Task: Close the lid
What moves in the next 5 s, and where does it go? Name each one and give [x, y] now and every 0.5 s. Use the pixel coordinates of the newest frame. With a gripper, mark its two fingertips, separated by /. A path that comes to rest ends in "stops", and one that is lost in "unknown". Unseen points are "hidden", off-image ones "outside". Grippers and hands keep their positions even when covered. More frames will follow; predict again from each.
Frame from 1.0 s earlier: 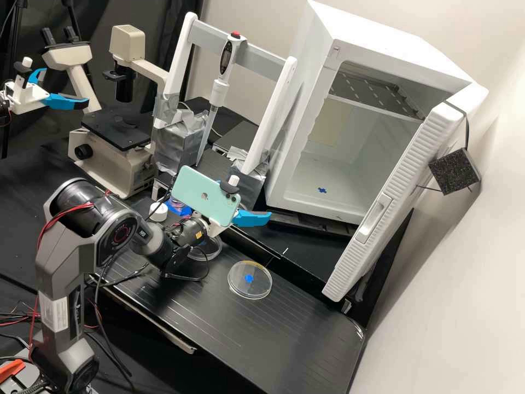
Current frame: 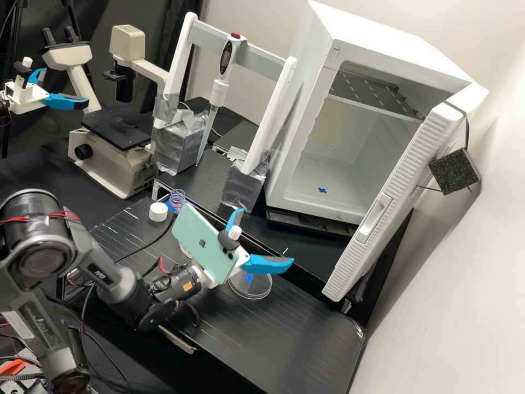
clear petri dish lid with blue mark: [249, 279] [249, 279] [249, 279] [249, 279] [249, 279] [249, 279] [249, 278] [248, 271] [244, 254] [234, 246] [220, 244]
robot's right gripper: [285, 262]/[238, 214] [272, 299]/[229, 244] [275, 310]/[233, 253] [274, 301]/[229, 249] [273, 304]/[229, 254] [271, 294]/[238, 257] [271, 293]/[238, 256] [271, 292]/[238, 255] [272, 286]/[239, 245] [240, 237]/[197, 209] [227, 236]/[182, 215]

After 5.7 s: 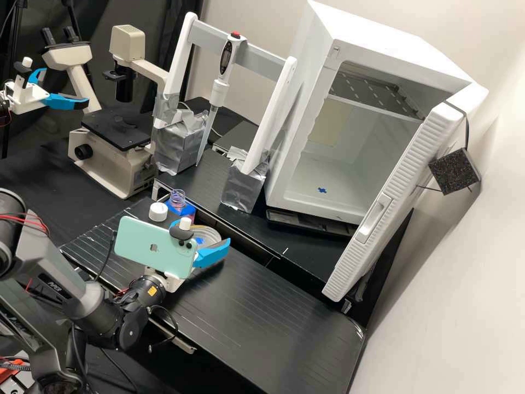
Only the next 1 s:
robot's right gripper: [232, 253]/[171, 226] [232, 250]/[171, 223] [228, 207]/[164, 176]

